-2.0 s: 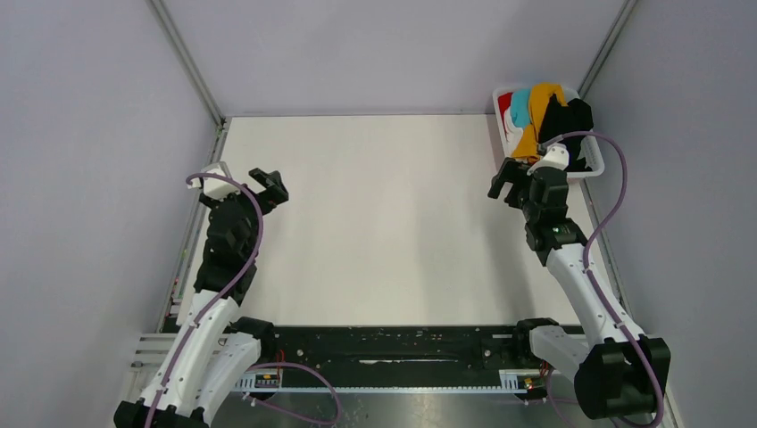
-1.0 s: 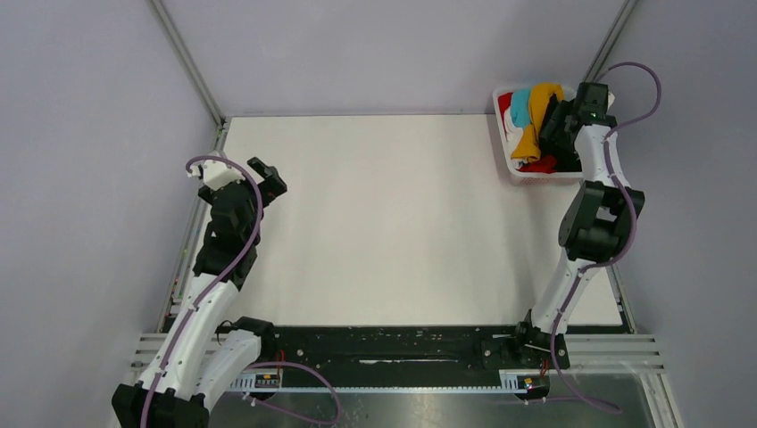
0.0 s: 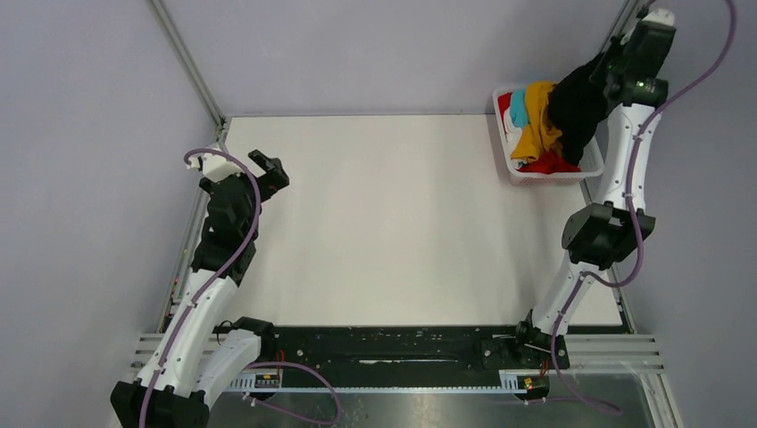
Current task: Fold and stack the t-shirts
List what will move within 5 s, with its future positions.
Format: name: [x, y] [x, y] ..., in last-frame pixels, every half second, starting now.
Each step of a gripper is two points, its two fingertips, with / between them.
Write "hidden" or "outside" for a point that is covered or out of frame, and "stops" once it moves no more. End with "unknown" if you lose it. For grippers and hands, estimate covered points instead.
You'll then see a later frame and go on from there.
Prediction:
black t-shirt: [578, 105] [472, 74] [360, 157] [385, 208] [386, 209] [386, 209] [385, 209] [383, 204] [357, 181] [388, 169] [374, 223]
robot's left gripper: [244, 176]/[277, 158] [241, 173]/[274, 155] [235, 197]/[265, 174] [249, 226]/[273, 200] [259, 247]/[275, 227] [269, 232]/[270, 231] [270, 237]/[270, 236] [264, 220]/[265, 219] [236, 145]/[237, 144] [125, 119]/[126, 118] [128, 86]/[129, 85]
robot's right gripper: [598, 70]/[600, 71] [476, 18]/[478, 17] [429, 109]/[437, 107] [440, 181]/[470, 179] [416, 261]/[442, 245] [421, 285]/[444, 266] [422, 290]/[434, 277] [427, 264]/[427, 264] [469, 155]/[469, 155] [573, 70]/[573, 70] [580, 39]/[580, 39]

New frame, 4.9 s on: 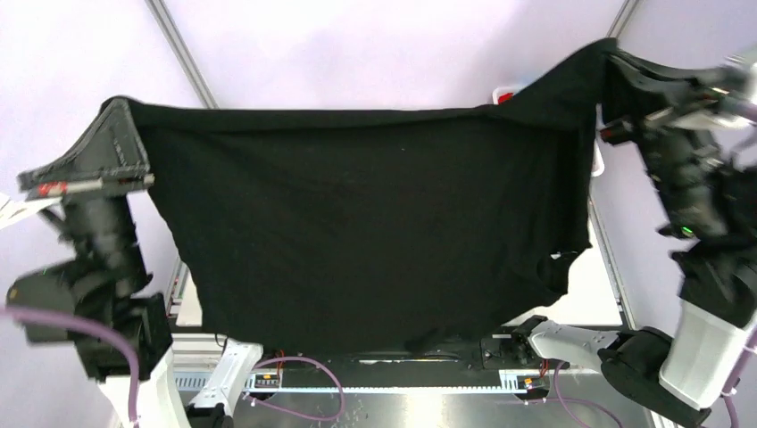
black t-shirt: [374, 220] [374, 245] [378, 229] [378, 227] [378, 227] [378, 225] [378, 220] [378, 218] [378, 218] [380, 213] [384, 199]
robot's left gripper: [118, 93]/[119, 92] [242, 135]/[243, 134] [258, 142]/[272, 127] [264, 144]/[286, 121] [291, 173]/[313, 153] [289, 183]/[309, 161] [285, 183]/[302, 159] [282, 185]/[297, 160] [278, 185]/[296, 160] [305, 213]/[329, 192] [315, 180]/[336, 159]
robot's right gripper: [594, 41]/[594, 41] [473, 104]/[473, 104] [428, 114]/[446, 109] [421, 141]/[448, 136] [419, 150]/[442, 136] [434, 153]/[449, 130] [440, 137]/[455, 114] [462, 122]/[485, 106] [436, 116]/[463, 108] [419, 211]/[448, 210] [436, 182]/[463, 191]

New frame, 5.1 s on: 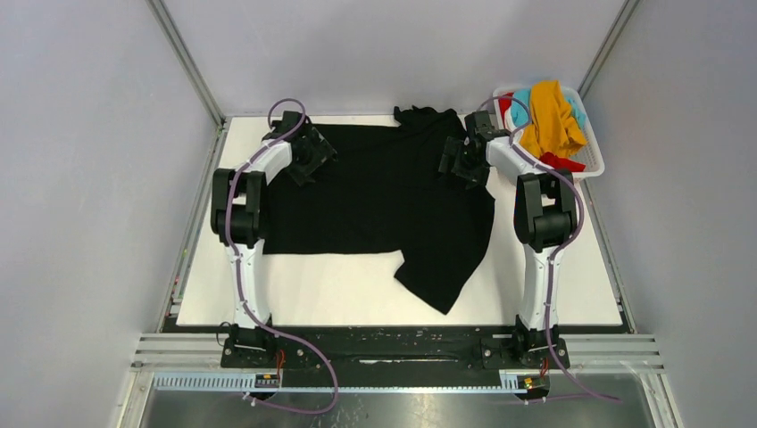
black t-shirt: [384, 196] [384, 196] [384, 196] [384, 196] [384, 196] [384, 199] [378, 211] [374, 216] [374, 200] stops
robot's left gripper: [313, 180]/[335, 159] [259, 240]/[277, 212] [260, 248]/[265, 238] [261, 243]/[262, 242] [259, 243]/[259, 242] [260, 243]/[260, 242] [249, 255]/[249, 254] [246, 259]/[246, 258] [251, 230]/[251, 229] [254, 213]/[257, 202] [250, 212]/[263, 181]
robot's right gripper: [438, 178]/[465, 186] [449, 192]/[477, 199] [449, 196]/[478, 203] [429, 232]/[459, 225] [419, 303]/[438, 284] [429, 303]/[440, 294] [441, 321]/[441, 321] [442, 291]/[442, 291] [447, 228]/[447, 228] [435, 187]/[446, 182] [422, 207]/[450, 203]

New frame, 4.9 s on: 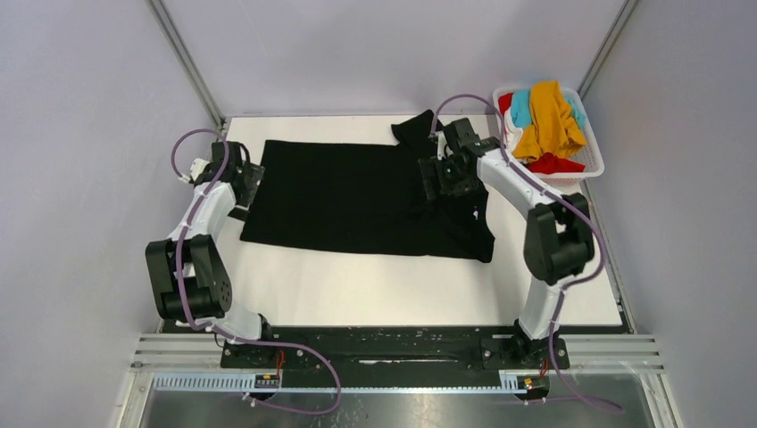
black t-shirt: [374, 194] [374, 194] [373, 193] [373, 193] [373, 193] [373, 193] [379, 201] [386, 226] [387, 240] stops
robot's left gripper: [247, 210]/[259, 179] [257, 228]/[273, 199] [253, 226]/[269, 196] [252, 224]/[269, 195] [254, 223]/[271, 194] [266, 222]/[283, 194] [277, 219]/[293, 193] [281, 256]/[298, 228] [275, 281]/[293, 252] [265, 228]/[283, 200] [253, 181]/[270, 160]
robot's right gripper: [425, 200]/[453, 193] [400, 218]/[425, 216] [382, 181]/[407, 182] [392, 197]/[418, 198] [386, 184]/[413, 186] [395, 199]/[422, 199] [415, 225]/[443, 225] [435, 262]/[465, 264] [444, 270]/[474, 271] [442, 200]/[474, 205] [443, 166]/[473, 172]

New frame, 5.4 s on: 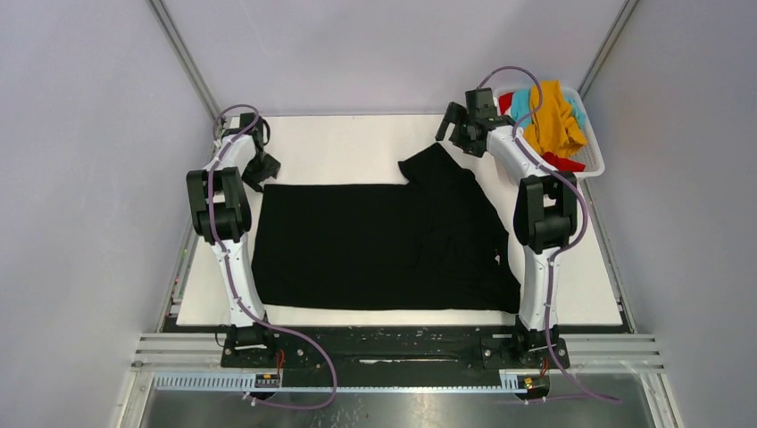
black t-shirt: [387, 242] [387, 242] [387, 242] [387, 242] [387, 242] [385, 247] [383, 253] [381, 260] stops
robot's left gripper: [261, 191]/[273, 178] [269, 190]/[270, 190] [272, 201]/[273, 200] [271, 205]/[272, 204] [270, 194]/[271, 193] [271, 203]/[272, 202] [265, 204]/[266, 203] [257, 203]/[257, 202] [256, 233]/[258, 232] [243, 231]/[267, 205] [280, 235]/[304, 213]
robot's right gripper: [437, 139]/[463, 150] [427, 126]/[449, 140] [418, 137]/[439, 152] [432, 159]/[436, 160] [436, 152]/[436, 152] [437, 178]/[437, 178] [450, 217]/[450, 217] [467, 229]/[467, 229] [476, 271]/[477, 271] [452, 271]/[484, 264] [442, 253]/[472, 260]

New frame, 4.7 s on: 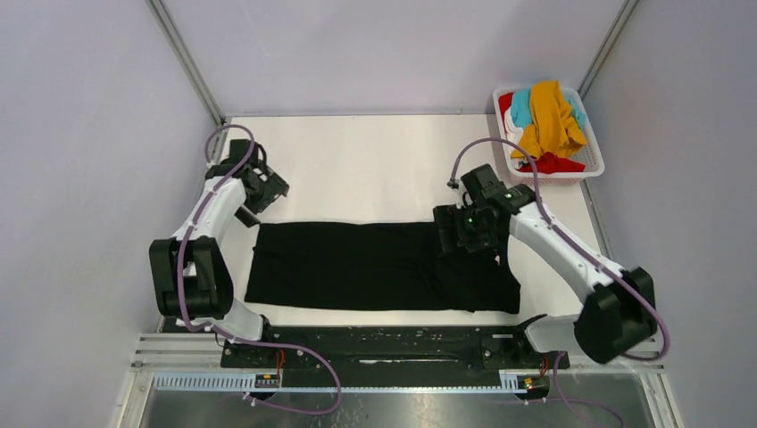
black t-shirt: [382, 266] [381, 257] [379, 239] [377, 236] [372, 239] [384, 219] [395, 213] [395, 213] [395, 213] [395, 214] [395, 226]
robot's left gripper: [259, 220]/[283, 196] [281, 249]/[305, 227] [297, 265]/[325, 245] [297, 268]/[329, 252] [334, 270]/[364, 261] [370, 250]/[397, 239] [376, 243]/[406, 235] [327, 281]/[356, 276] [335, 294]/[345, 292] [343, 297]/[344, 297] [342, 307]/[343, 307]
robot's right gripper: [437, 253]/[467, 249] [440, 242]/[468, 252] [413, 172]/[437, 184] [418, 169]/[444, 179] [408, 218]/[436, 225] [397, 167]/[422, 176] [407, 158]/[432, 168] [412, 255]/[441, 252] [416, 312]/[437, 296] [414, 313]/[425, 304] [422, 321]/[423, 321]

